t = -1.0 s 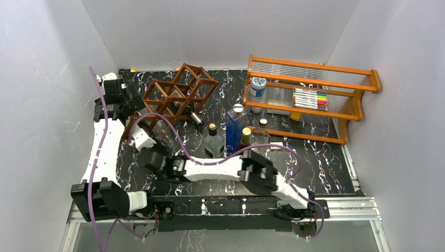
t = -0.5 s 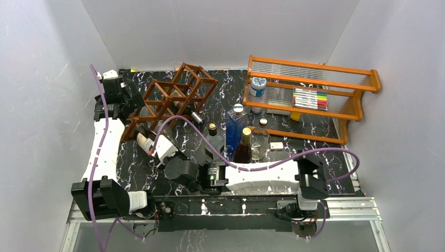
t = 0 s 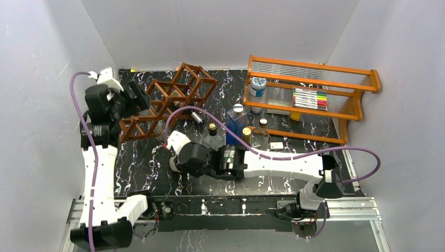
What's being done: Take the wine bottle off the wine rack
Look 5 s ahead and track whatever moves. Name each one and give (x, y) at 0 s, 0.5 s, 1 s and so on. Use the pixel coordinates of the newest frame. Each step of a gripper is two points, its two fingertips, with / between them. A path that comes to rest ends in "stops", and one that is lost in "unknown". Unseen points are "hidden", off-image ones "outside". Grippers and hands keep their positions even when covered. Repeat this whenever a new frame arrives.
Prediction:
dark wine bottle with cream label: (179, 163) (206, 169) (210, 170) stops
clear glass bottle: (160, 129) (161, 131) (161, 131) (161, 131) (161, 131) (161, 131) (161, 131) (160, 136) hidden hidden (166, 157)
robot's left gripper: (130, 104)/(150, 97) (154, 121)/(171, 118) (140, 124)/(159, 115) (113, 101)/(133, 89) (114, 108)/(131, 96) (115, 112)/(131, 99) (115, 113)/(132, 100) (117, 114)/(133, 102) (117, 111)/(133, 101) (109, 97)/(129, 85) (139, 125)/(156, 120)
robot's right gripper: (188, 166)/(193, 159) (213, 165)/(218, 158) (207, 167)/(220, 148) (174, 154)/(190, 132) (157, 154)/(167, 139) (165, 149)/(177, 135) (169, 142)/(173, 138) (170, 154)/(174, 148) (177, 161)/(182, 155) (179, 175)/(184, 168) (183, 165)/(189, 158)

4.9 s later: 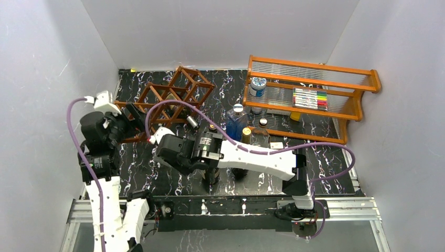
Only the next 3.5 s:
clear glass bottle: (165, 158) (169, 153) hidden (174, 152) (175, 153) stops
robot's left gripper: (131, 120)/(149, 114) (163, 145)/(171, 138) (169, 151)/(176, 143) (175, 150)/(182, 143) (176, 148)/(183, 141) (174, 143)/(181, 137) (175, 143)/(182, 137) (163, 144)/(175, 134)
robot's right gripper: (183, 168)/(188, 161) (184, 160)/(189, 153) (182, 160)/(187, 153) (184, 157)/(189, 150) (184, 153)/(189, 147) (179, 151)/(184, 144) (168, 151)/(177, 140) (168, 143)/(174, 136)

